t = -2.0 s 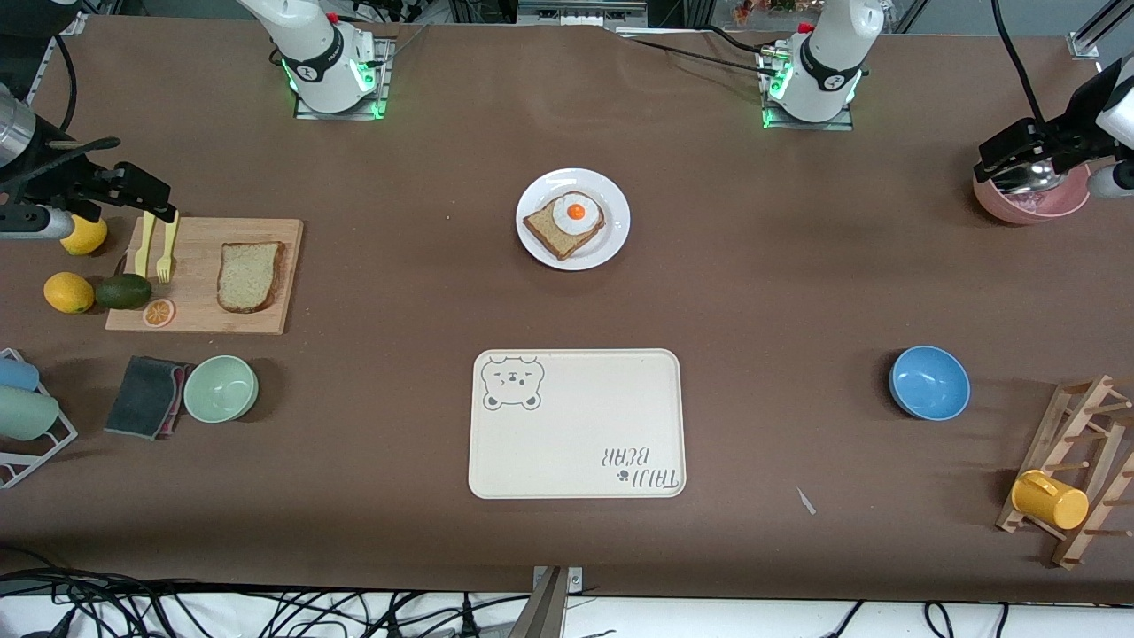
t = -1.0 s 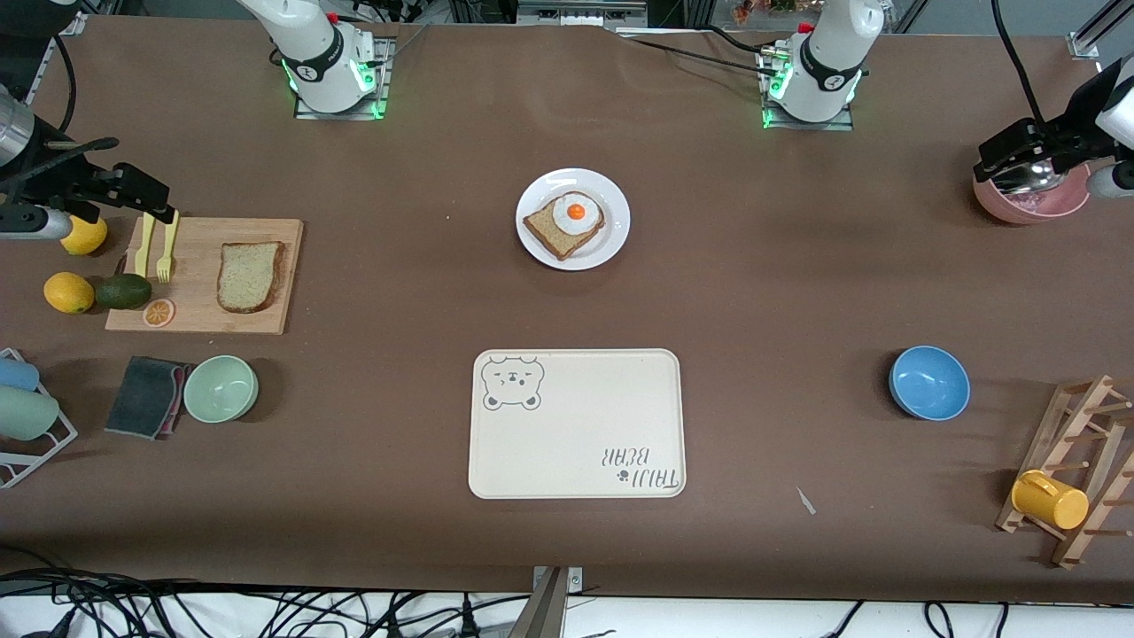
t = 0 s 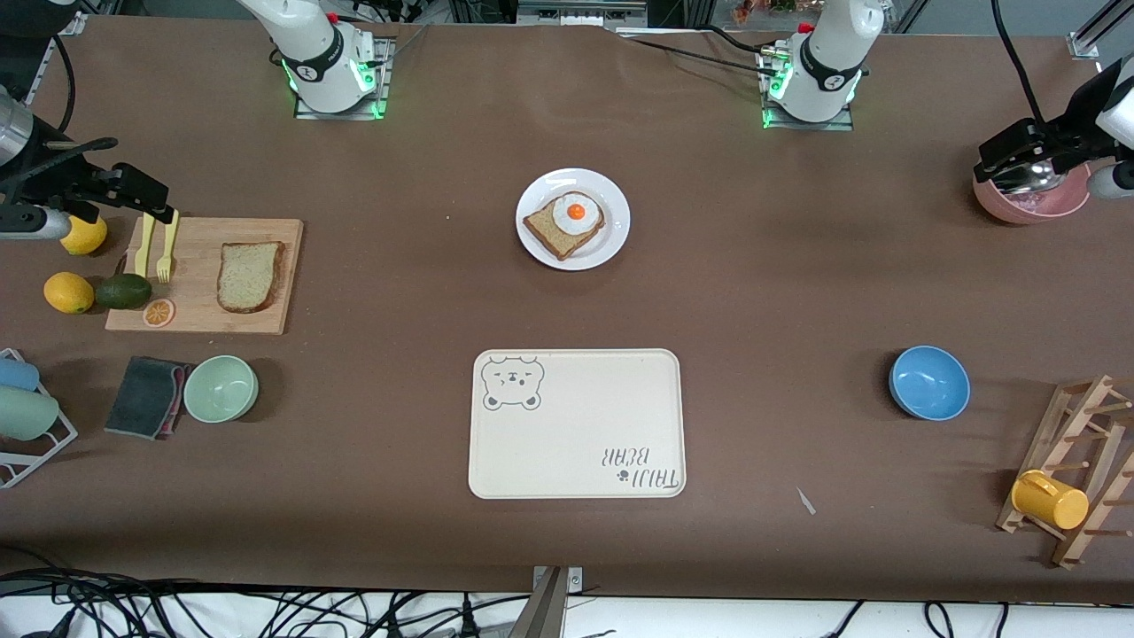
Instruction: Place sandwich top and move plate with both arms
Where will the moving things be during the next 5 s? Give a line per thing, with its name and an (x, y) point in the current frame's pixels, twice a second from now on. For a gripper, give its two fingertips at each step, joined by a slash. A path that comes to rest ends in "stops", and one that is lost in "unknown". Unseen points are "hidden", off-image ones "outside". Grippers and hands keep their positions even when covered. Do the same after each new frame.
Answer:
robot's right gripper: (98, 216)/(167, 217) (98, 216)/(167, 217) (98, 216)/(166, 217) (97, 216)/(166, 217) (113, 212)/(181, 212) (178, 240)/(243, 237) (221, 262)/(277, 263) (245, 270)/(283, 273) (249, 277)/(279, 278) (257, 279)/(276, 280) (265, 279)/(268, 280)

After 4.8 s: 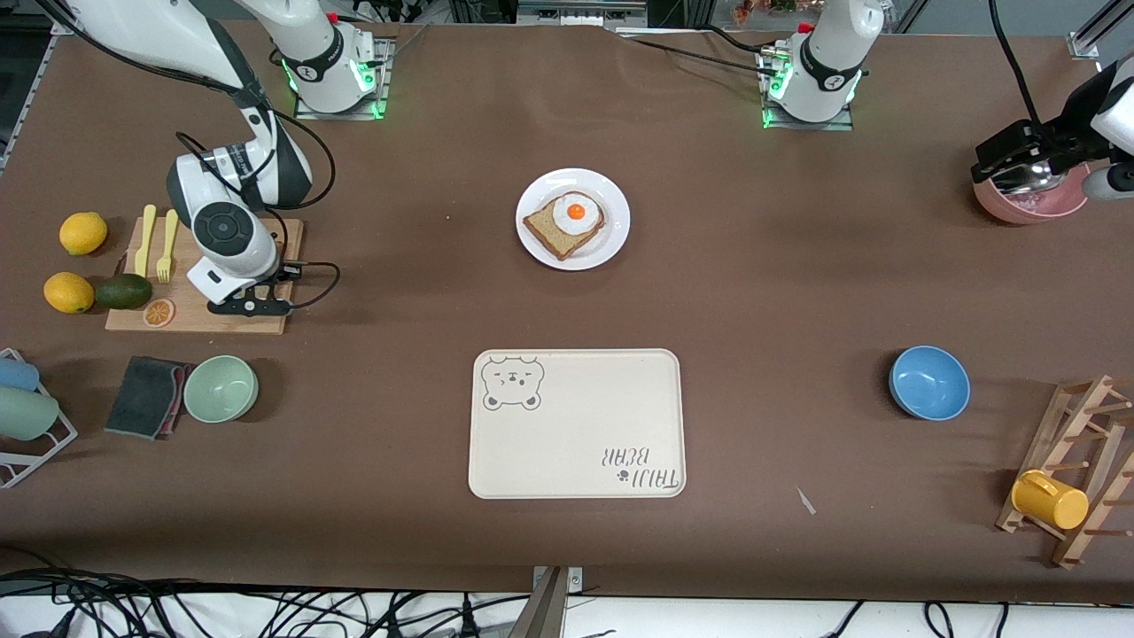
plain bread slice: (250, 276) (262, 273) (352, 250) (442, 227) (526, 214) (566, 210) stops
robot's left gripper: (976, 175)/(1048, 168) (976, 175)/(1048, 168) (976, 175)/(1048, 168) (976, 175)/(1048, 168) (975, 176)/(1047, 169) (971, 179)/(1042, 172) (961, 188)/(1031, 182) (933, 215)/(1000, 211) (875, 244)/(937, 245) (822, 262)/(877, 265) (761, 264)/(810, 268)
robot's right gripper: (264, 279)/(270, 280) (263, 283)/(267, 283) (302, 266)/(306, 266) (439, 233)/(442, 233) (553, 204)/(556, 204) (582, 209)/(585, 210) (572, 214)/(606, 224) (487, 241)/(542, 250) (332, 252)/(396, 255) (167, 225)/(233, 225) (118, 208)/(186, 211)

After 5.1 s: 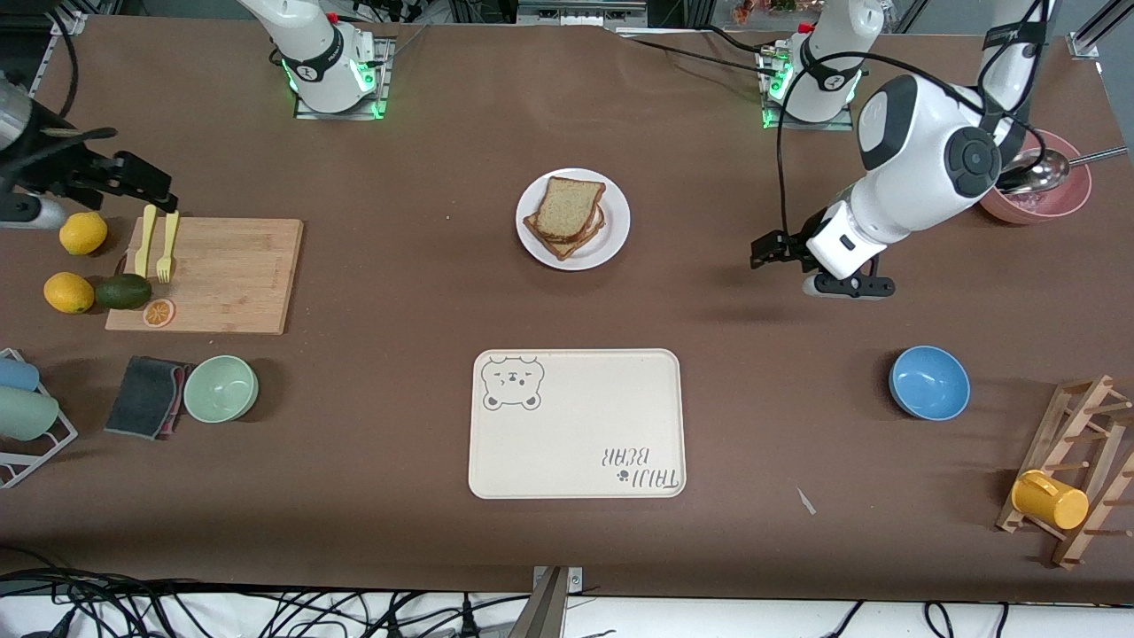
robot's left gripper: (752, 262)/(799, 266) (703, 258)/(743, 264) (662, 243)/(694, 256) (640, 236)/(668, 249) (632, 222)/(654, 239) (630, 215)/(647, 233) (618, 209)/(633, 226) (616, 209)/(628, 221) (613, 208)/(621, 216) stops

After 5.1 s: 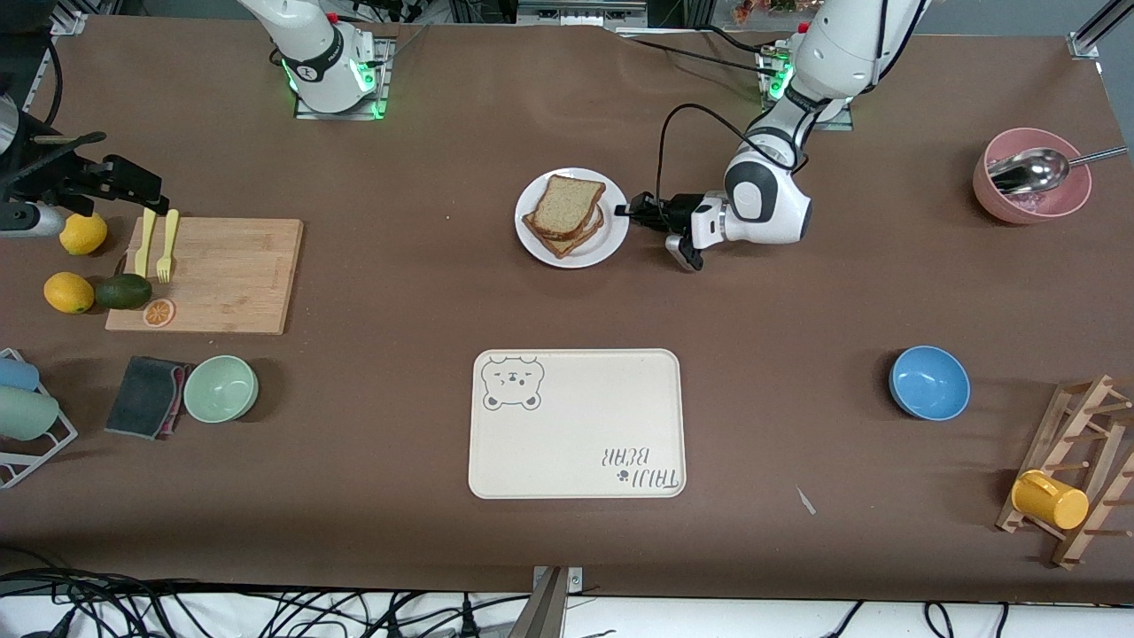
plain bread slice: (567, 206) (567, 231) (567, 256) (581, 307) (596, 358) (591, 385) (581, 407) (580, 415) stops
white plate: (571, 218) (571, 242) (572, 267) (588, 317) (604, 367) (601, 394) (593, 414) stops
bread slice with fried egg: (563, 223) (563, 249) (563, 274) (579, 324) (596, 376) (592, 402) (584, 421) (584, 429) stops
robot's left gripper: (615, 211)/(616, 212) (617, 219)/(618, 220) (617, 251)/(617, 252) (632, 303)/(633, 304) (643, 342)/(644, 342) (653, 377)/(654, 377) (626, 385)/(627, 385) (625, 387)/(628, 386) (625, 387)/(633, 385) (634, 379)/(642, 378) (659, 344)/(670, 346)

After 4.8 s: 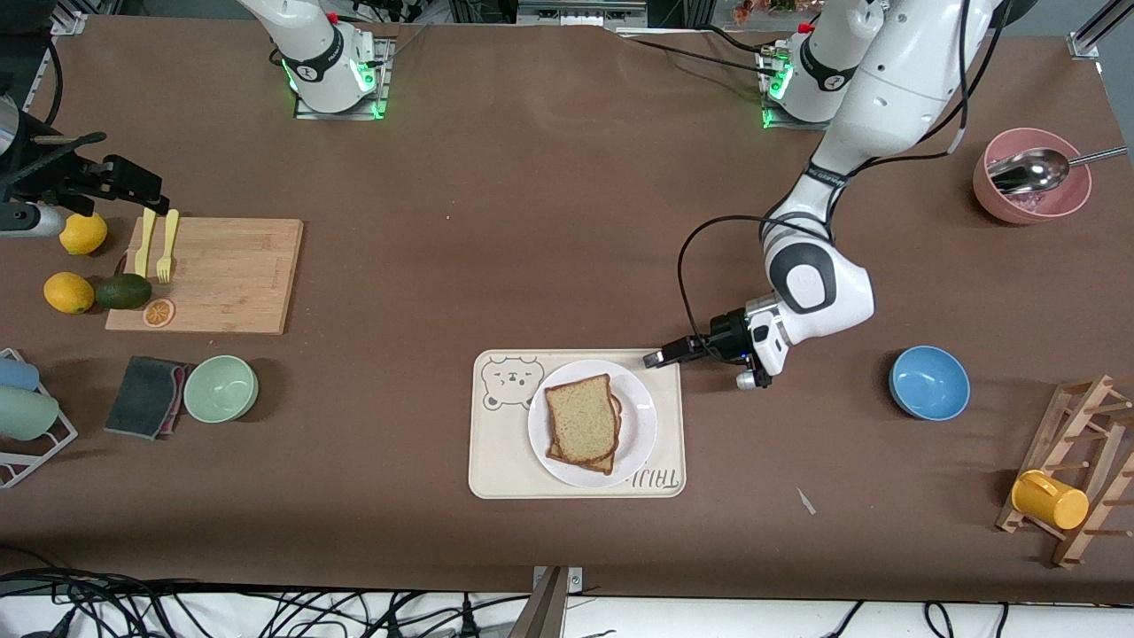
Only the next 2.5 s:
robot's left gripper: (643, 363)/(652, 363) (701, 318)/(715, 323) (778, 279)/(805, 285) (850, 240)/(890, 246) (932, 219)/(987, 222) (961, 214)/(1038, 216)

